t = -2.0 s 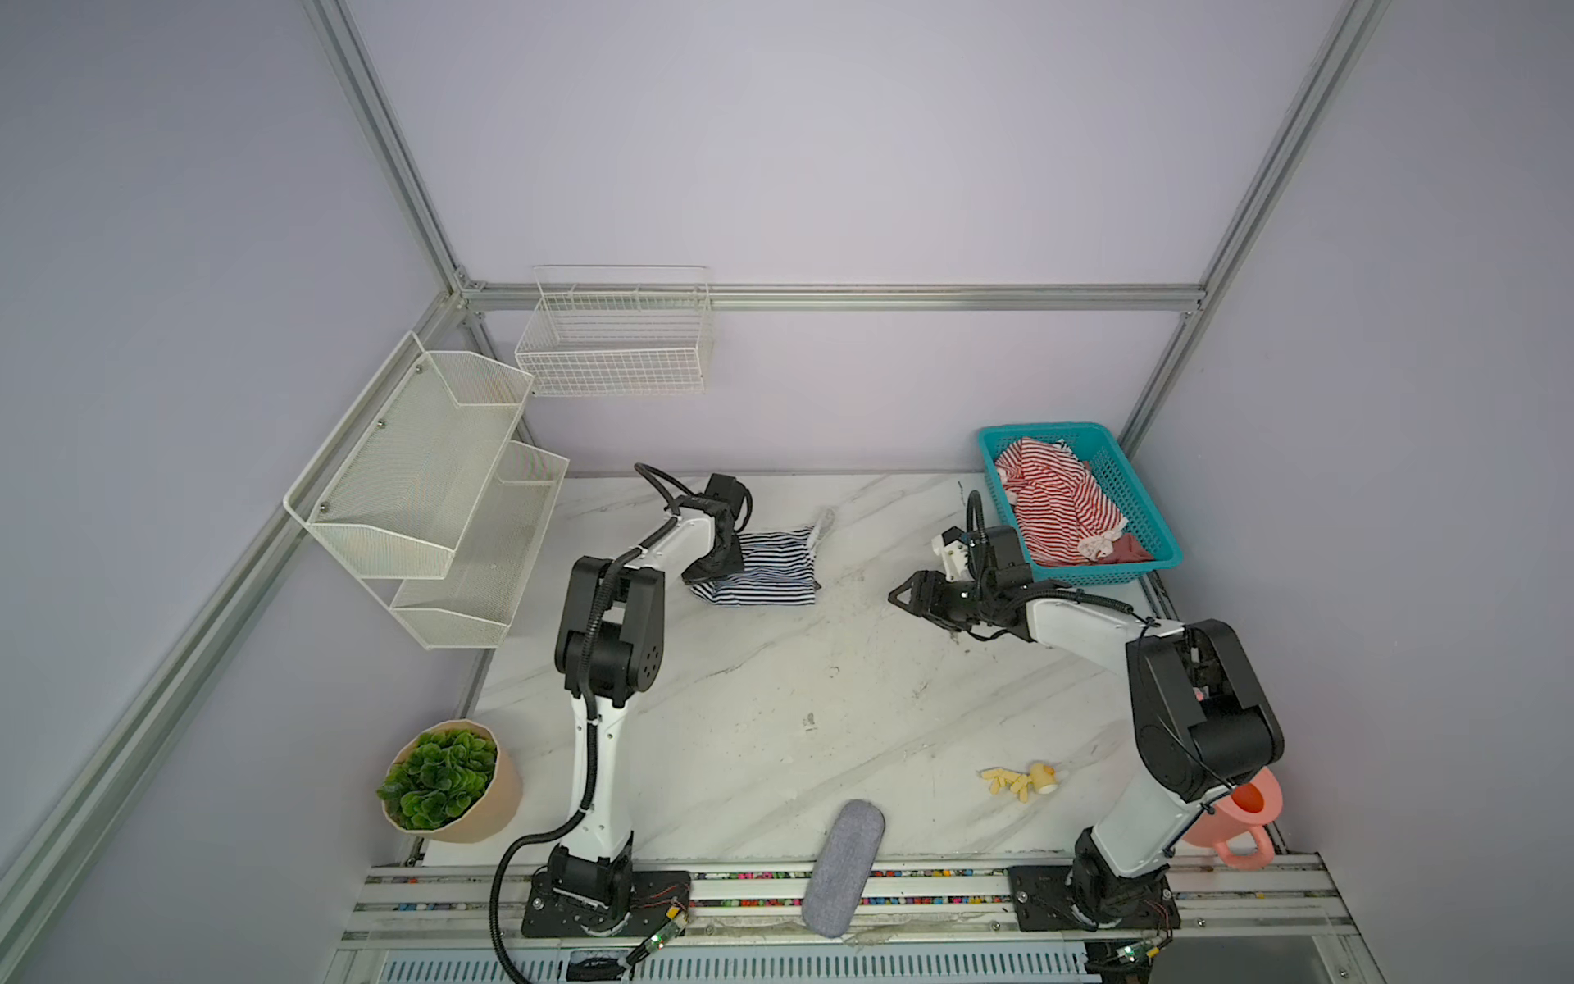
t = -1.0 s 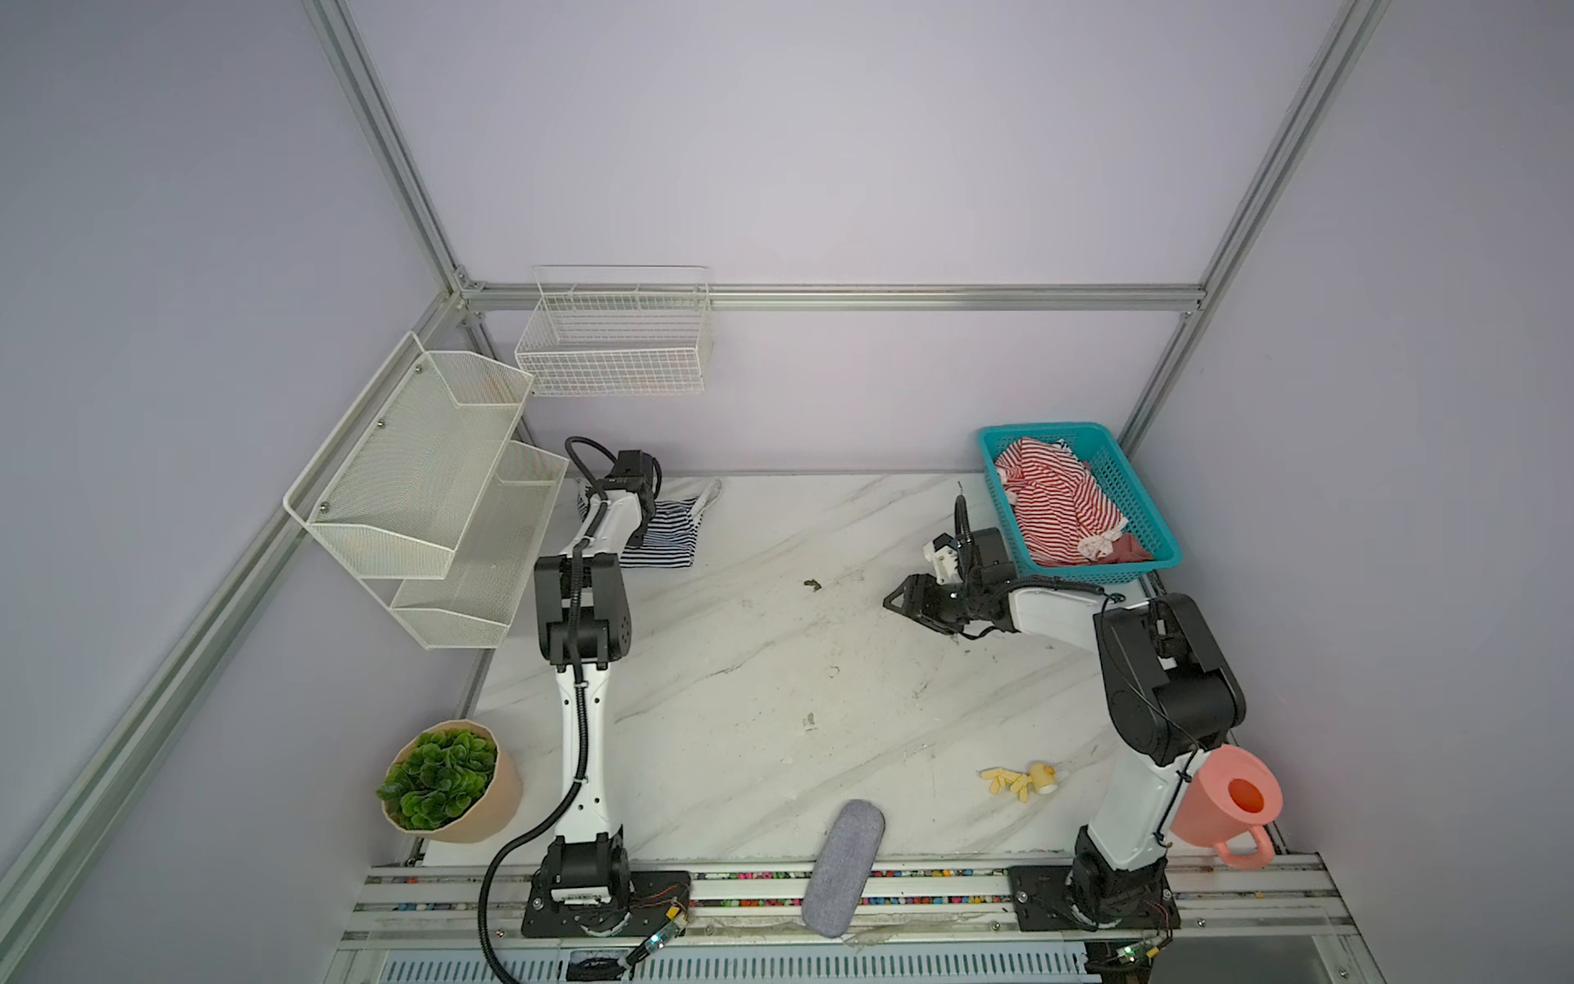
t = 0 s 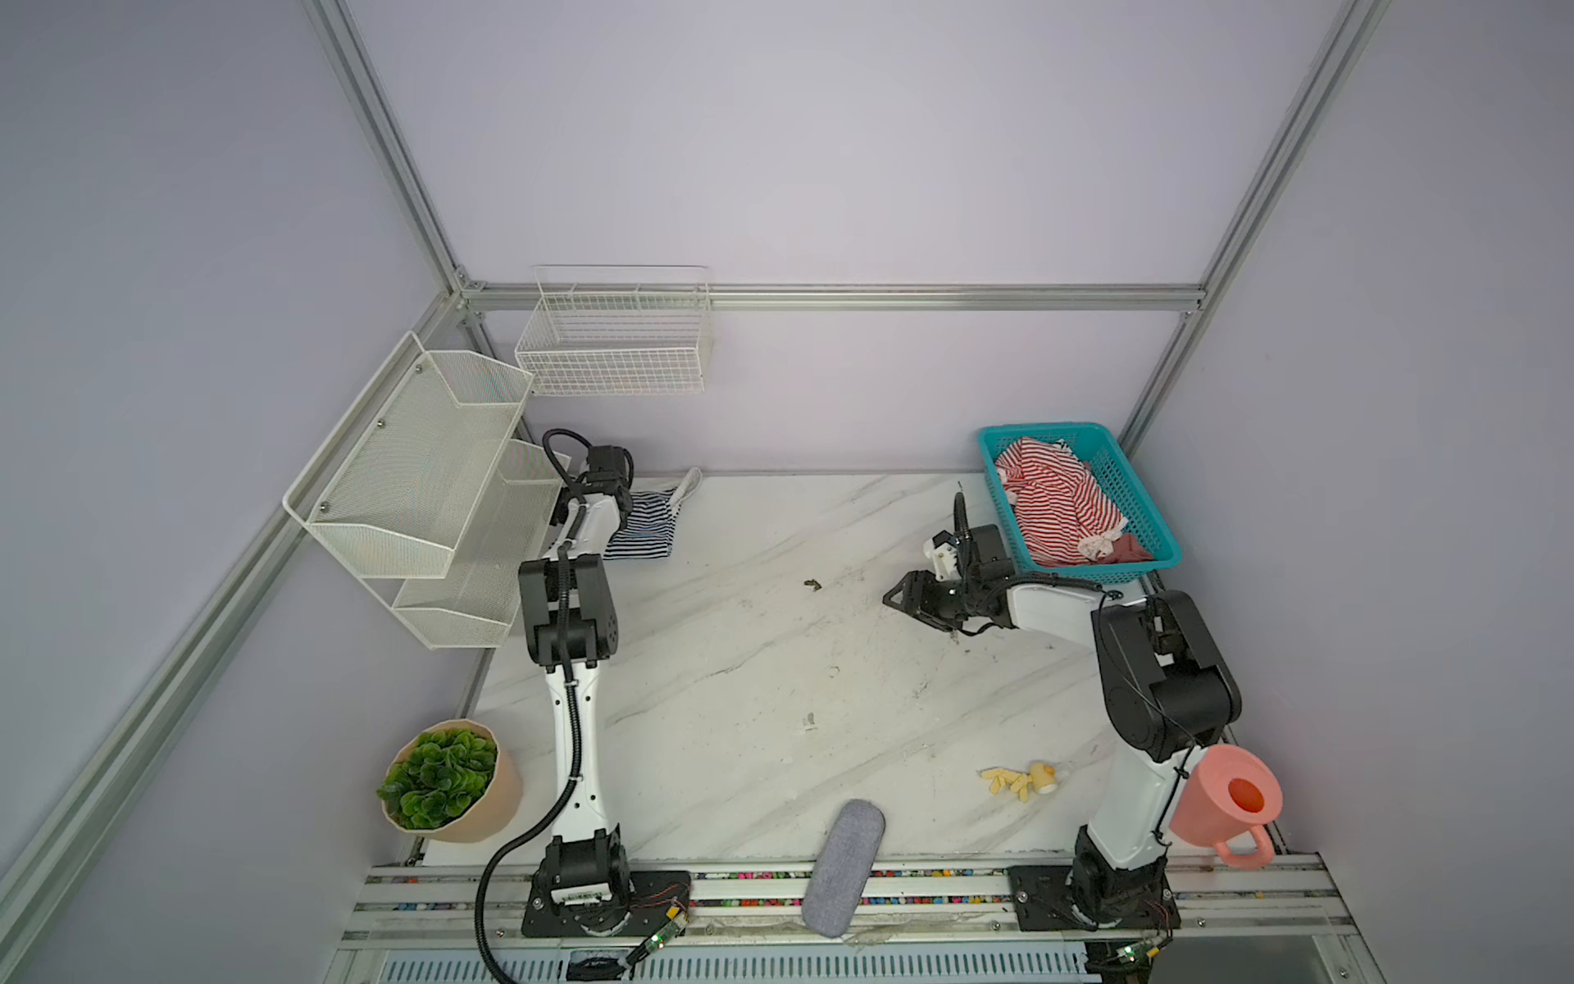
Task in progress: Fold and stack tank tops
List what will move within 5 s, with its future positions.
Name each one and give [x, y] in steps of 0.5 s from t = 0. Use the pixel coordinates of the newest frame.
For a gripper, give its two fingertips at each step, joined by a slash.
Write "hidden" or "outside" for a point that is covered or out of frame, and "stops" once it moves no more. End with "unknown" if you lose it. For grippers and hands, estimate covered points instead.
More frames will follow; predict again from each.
red striped tank top: [1058, 502] [1058, 502] [1058, 502] [1058, 502] [1038, 491] [989, 463] [940, 435] [857, 528] [836, 562] [814, 595] [823, 592]
left gripper: [578, 524]/[588, 529] [653, 518]/[658, 507] [728, 513]/[729, 484] [793, 537]/[793, 502] [828, 554]/[828, 516] [818, 549]/[818, 508] [809, 544]/[809, 499] [776, 567]/[776, 519] [769, 610]/[769, 564] [762, 652]/[762, 610] [753, 669]/[748, 630]
right gripper: [883, 600]/[895, 588] [954, 551]/[963, 535] [1026, 502]/[1032, 483] [1042, 512]/[1048, 498] [1028, 501]/[1035, 492] [991, 439]/[996, 430] [954, 376]/[957, 369] [897, 474]/[900, 464] [857, 535]/[862, 523] [817, 595]/[824, 583] [795, 627]/[795, 608]

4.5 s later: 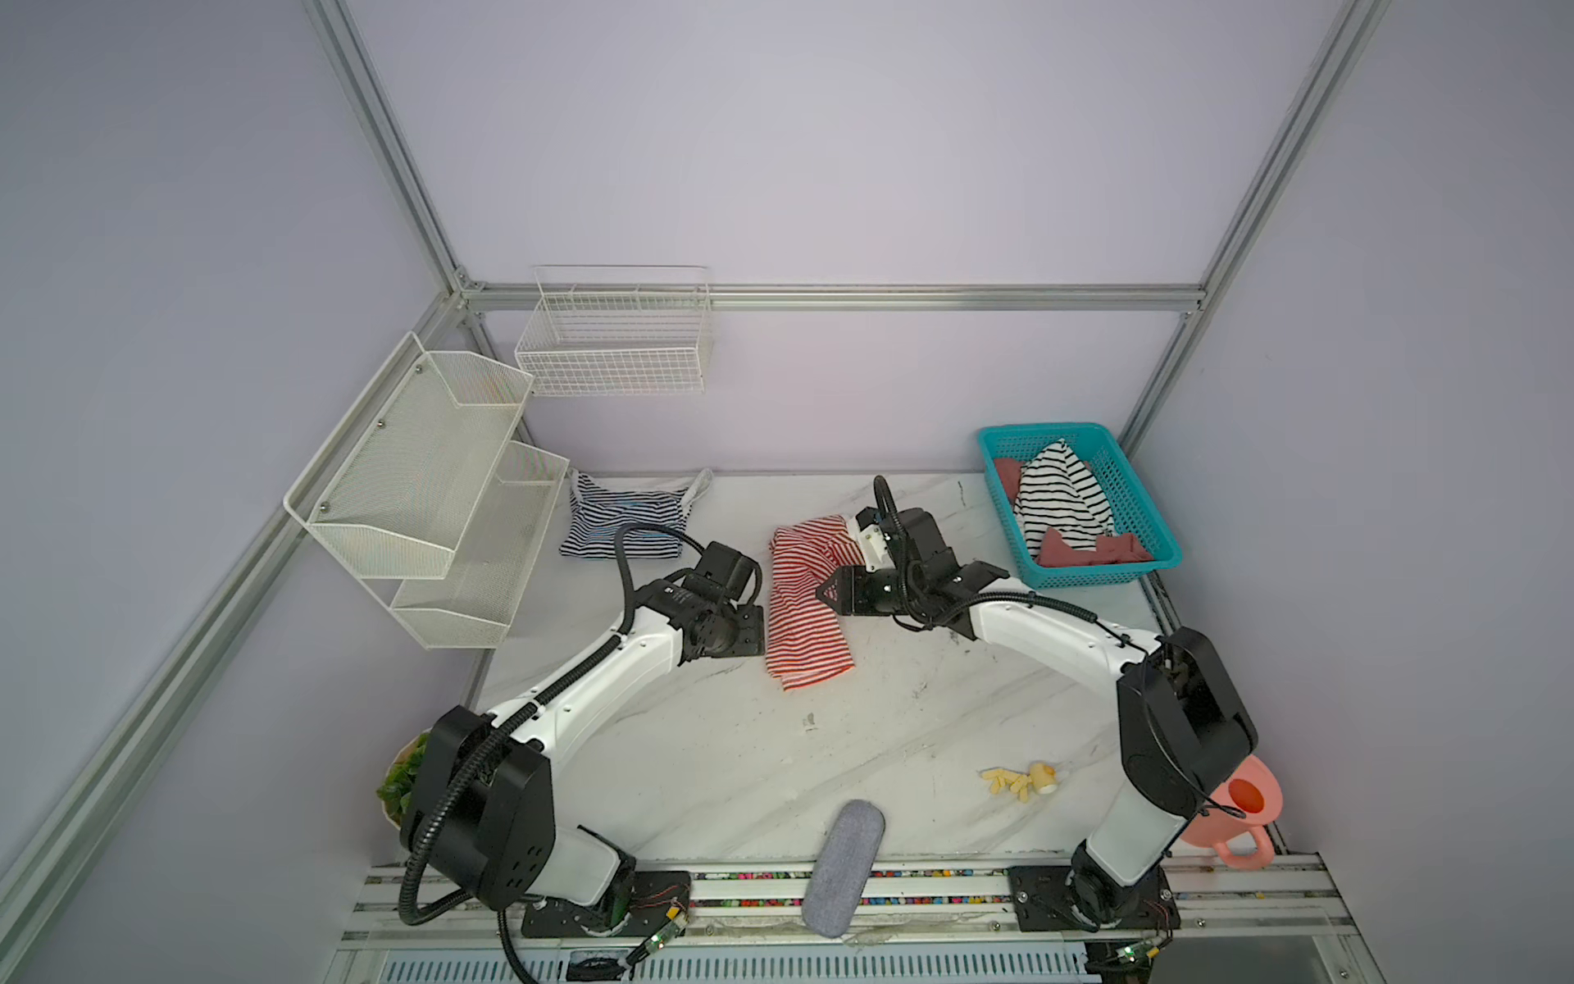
left gripper: [762, 652]/[762, 610] [753, 669]/[748, 630] [744, 686]/[734, 650] [739, 696]/[727, 662] [740, 698]/[728, 663] [742, 699]/[729, 664] [753, 696]/[742, 663] [780, 689]/[770, 659] [767, 683]/[756, 650] [756, 678]/[744, 645] [769, 685]/[760, 654]
right gripper: [817, 595]/[824, 583] [795, 627]/[795, 608] [773, 660]/[765, 632] [759, 682]/[746, 651] [758, 687]/[747, 661] [767, 655]/[758, 633] [807, 626]/[802, 608] [888, 630]/[888, 615] [829, 528]/[829, 519] [808, 494]/[808, 486] [894, 555]/[895, 546]

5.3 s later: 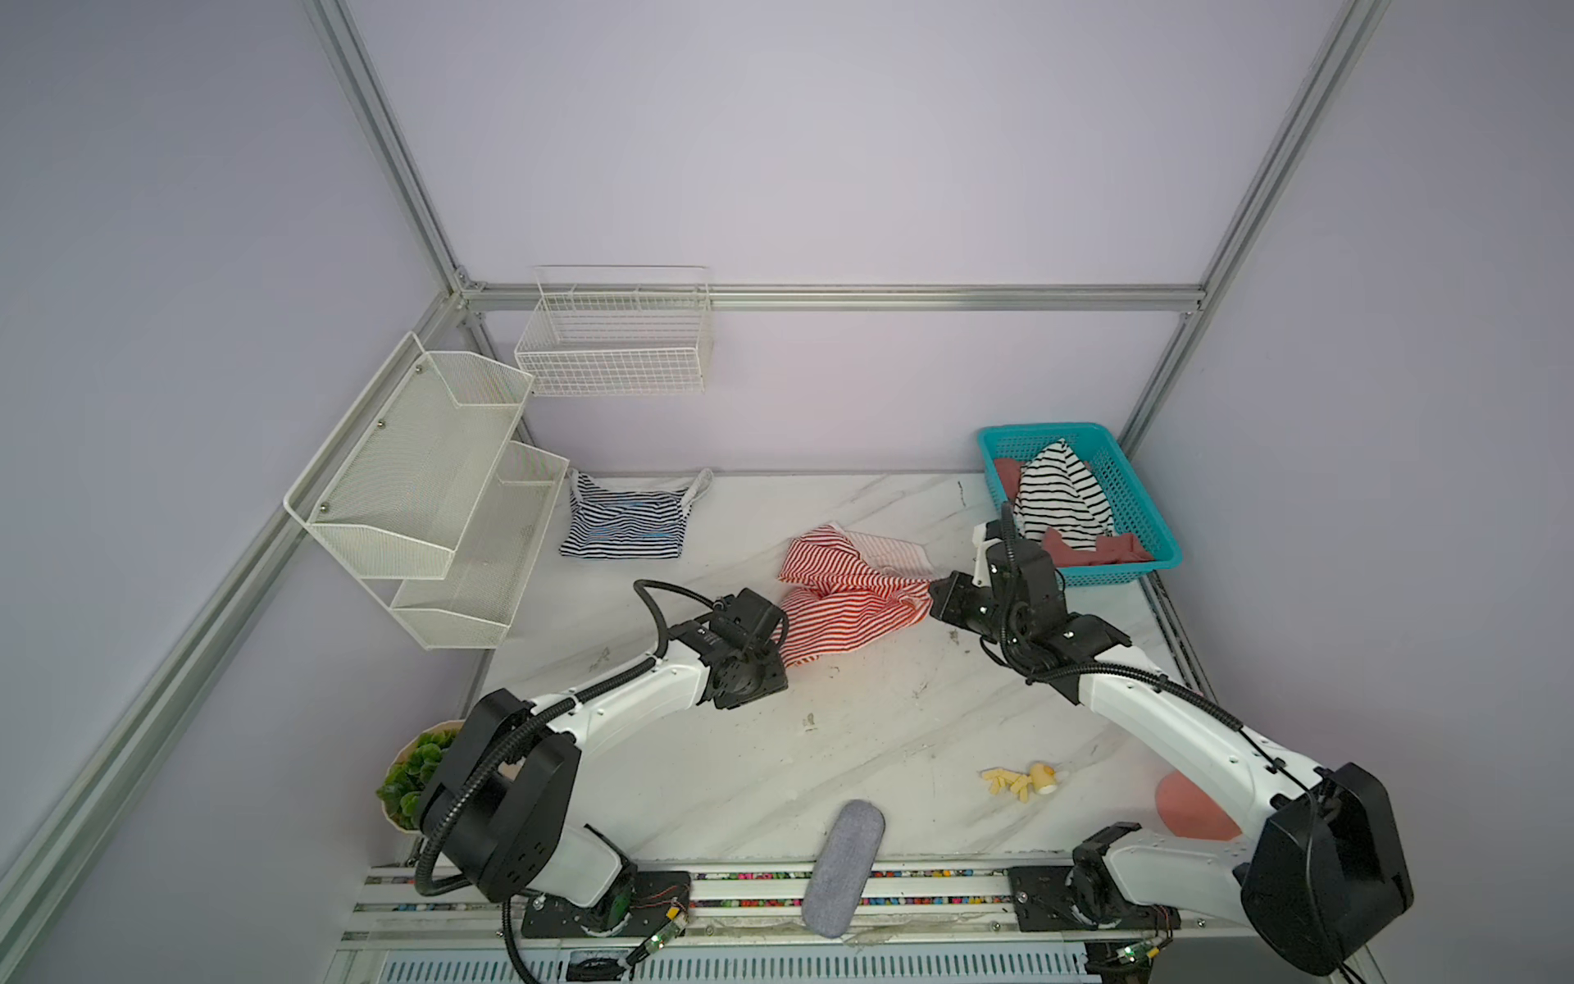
left gripper: [787, 686]/[780, 657] [799, 664]/[792, 640] [797, 664]/[797, 647] [797, 647]/[797, 637] [784, 563]/[784, 553] [804, 574]/[806, 553] [823, 584]/[827, 553] [830, 628]/[837, 596] [829, 672]/[839, 645] [829, 677]/[838, 655] [826, 673]/[833, 658]
right gripper: [930, 595]/[932, 585] [917, 576]/[920, 566] [917, 573]/[920, 563] [915, 566]/[917, 556] [910, 529]/[910, 522] [925, 540]/[925, 532] [941, 551]/[941, 542] stops

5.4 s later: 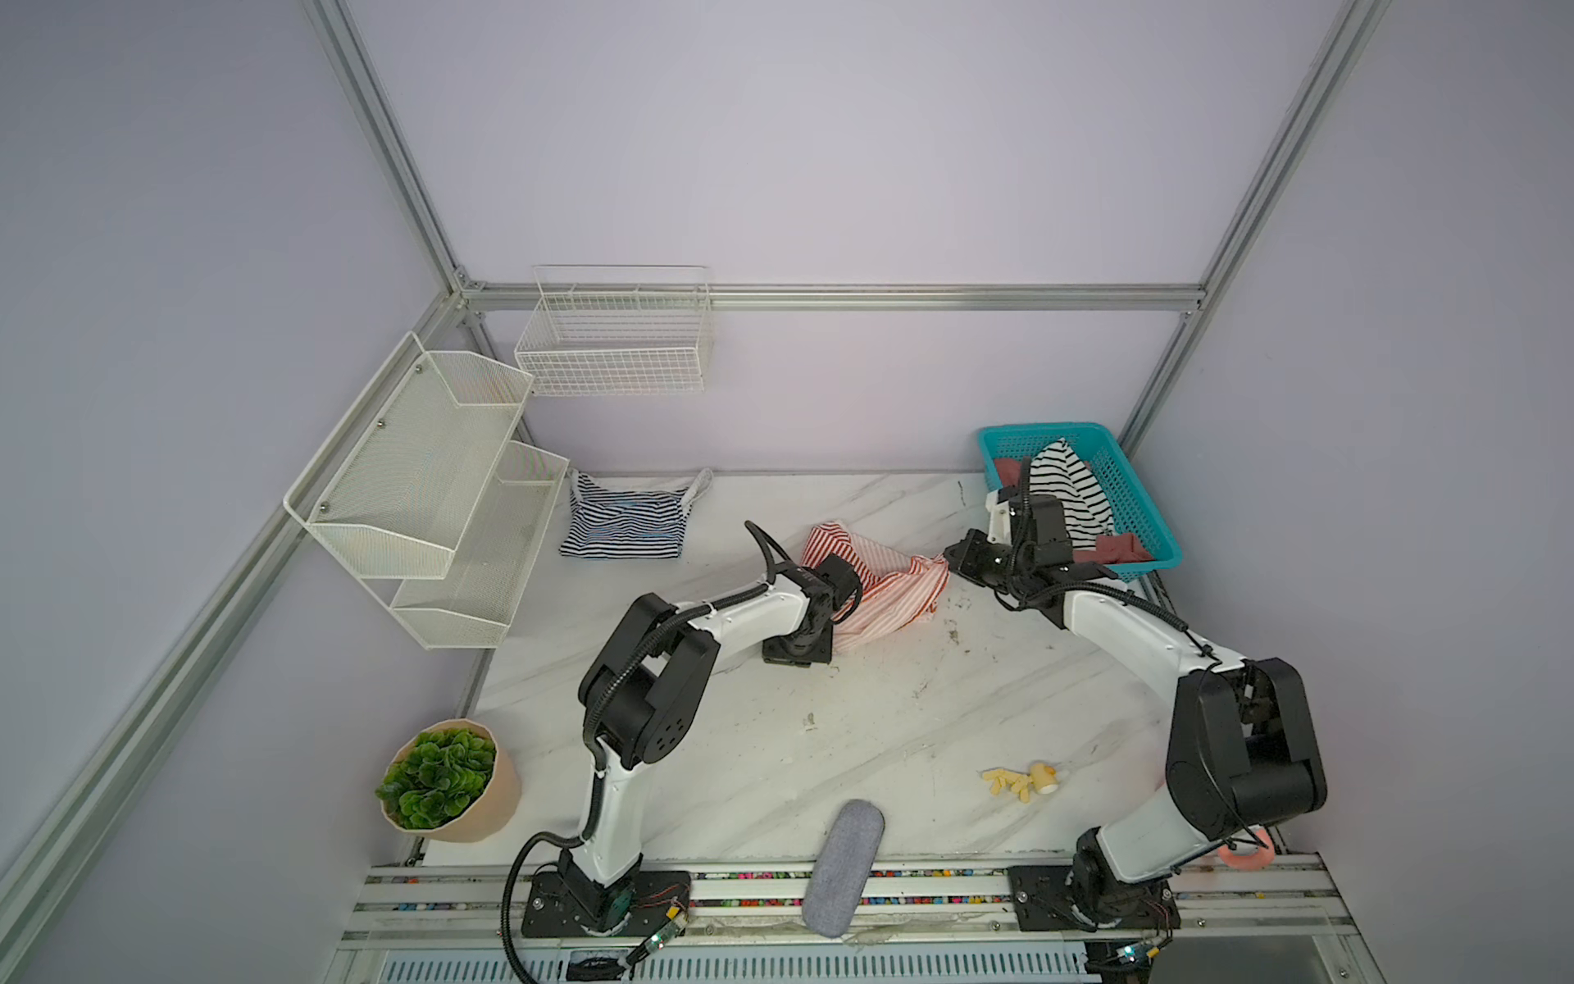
red striped tank top: [863, 588] [856, 583] [853, 553] [862, 578] [845, 488] [841, 486] [858, 596] [861, 619] [857, 626] stops
left gripper: [821, 662]/[826, 654] [792, 630]/[797, 622] [745, 551]/[745, 541] [738, 500]/[738, 488] [735, 401]/[735, 389] [750, 474]/[753, 458] [775, 682]/[784, 658] [784, 749]/[793, 724] [777, 764]/[785, 726] [780, 734]/[783, 690] [797, 659]/[797, 618]
right gripper: [944, 558]/[944, 549] [952, 509]/[954, 502] [1001, 448]/[1003, 440] [978, 435]/[981, 428] [963, 383]/[966, 376] [965, 444]/[968, 436] [974, 599]/[979, 589] [963, 647]/[970, 636] [923, 672]/[930, 649] [885, 688]/[887, 654] [880, 692]/[875, 655]

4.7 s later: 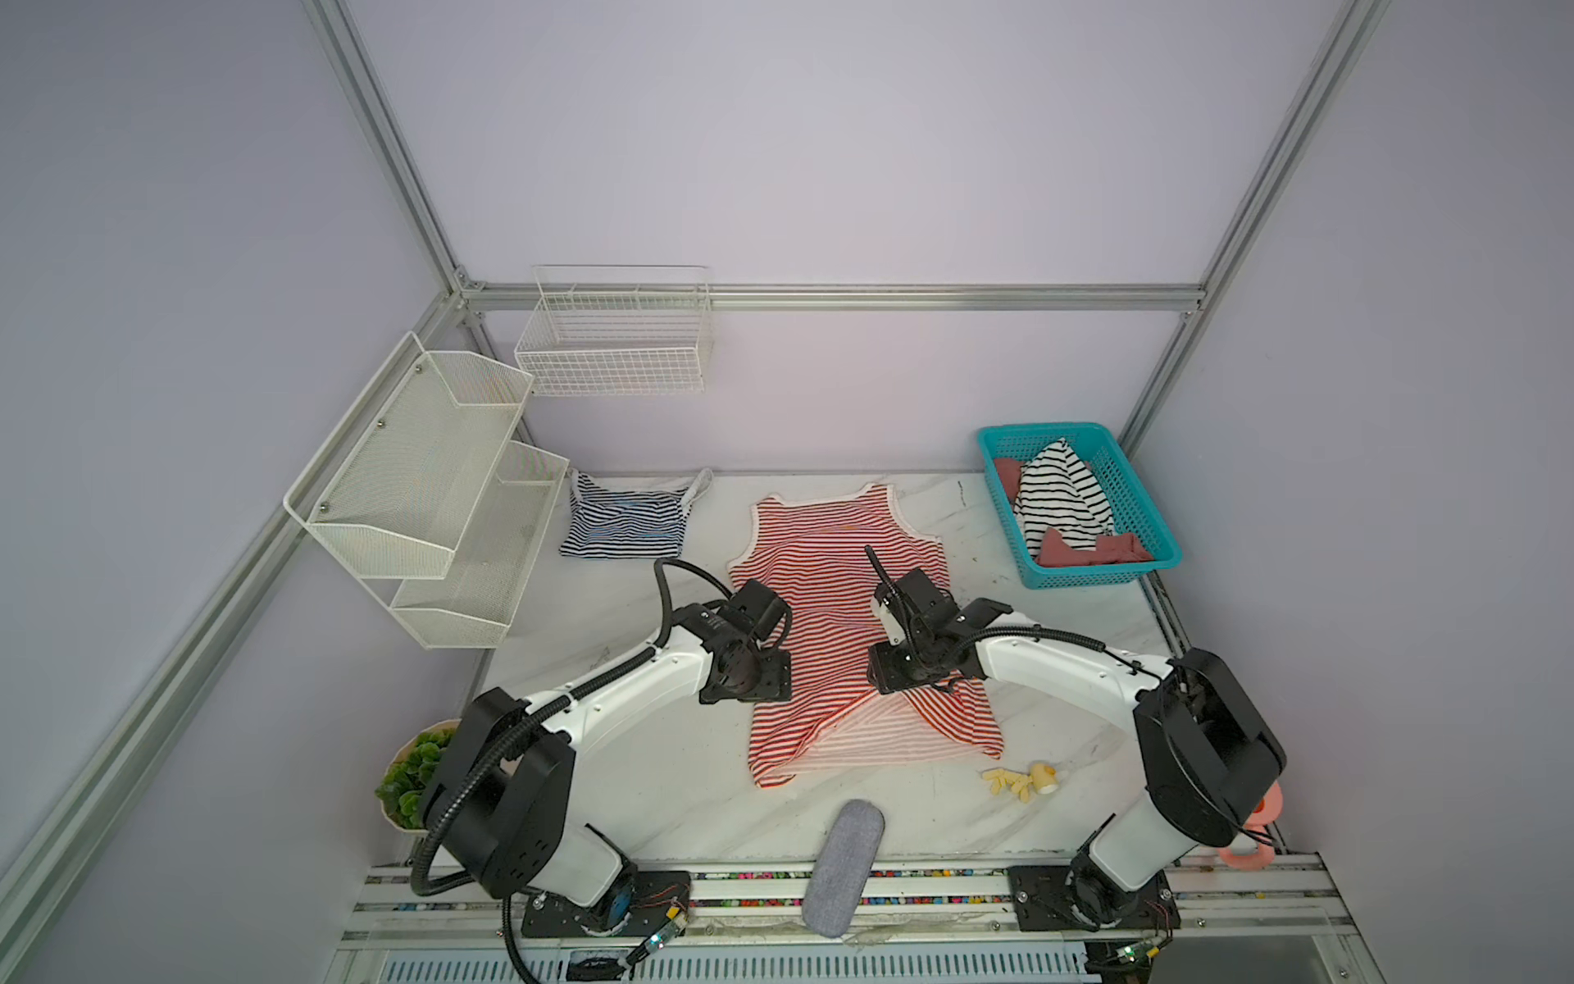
left gripper: [787, 699]/[790, 657] [807, 640]/[807, 601] [815, 614]/[814, 579] [813, 607]/[810, 574] [811, 599]/[808, 566] [809, 588]/[805, 555] [807, 577]/[803, 543] [802, 567]/[797, 534] [791, 570]/[786, 536] [777, 593]/[773, 553] [780, 648]/[778, 606]
right gripper: [876, 689]/[871, 652] [880, 699]/[873, 662] [885, 707]/[874, 672] [889, 710]/[879, 683] [893, 722]/[882, 700] [898, 741]/[886, 719] [903, 760]/[889, 738] [904, 761]/[889, 736] [902, 749]/[889, 717] [900, 734]/[892, 696] [903, 738]/[896, 700]

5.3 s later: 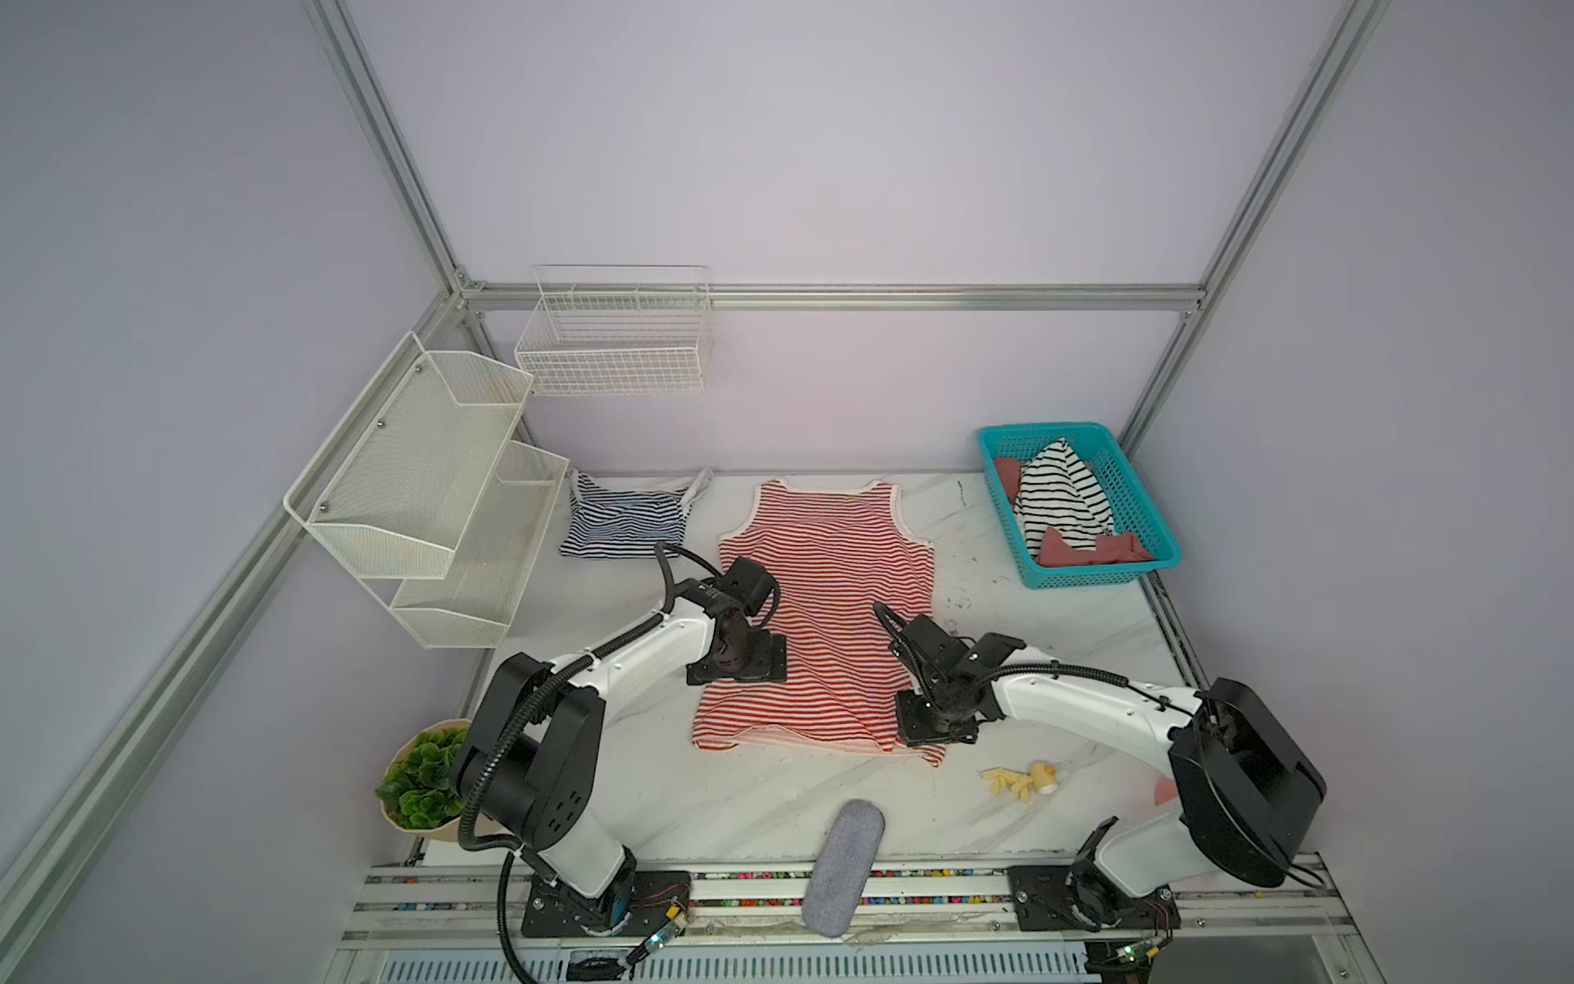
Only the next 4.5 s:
red striped tank top: [824, 622] [824, 620] [824, 620] [829, 625] [833, 632] [834, 635] [834, 637] [835, 631] [845, 619] [861, 605]
left gripper: [784, 679]/[784, 637] [777, 699]/[777, 659] [775, 708]/[775, 669] [773, 710]/[773, 669] [778, 724]/[778, 681] [804, 652]/[804, 608] [821, 585]/[819, 546] [802, 590]/[798, 555] [810, 615]/[805, 579] [841, 647]/[834, 610]
right gripper: [905, 743]/[898, 706] [903, 743]/[895, 711] [915, 740]/[908, 708] [936, 747]/[929, 716] [939, 736]/[934, 696] [907, 714]/[904, 671] [880, 702]/[880, 664] [883, 663]/[886, 630] [896, 615]/[901, 585] [915, 566]/[920, 539]

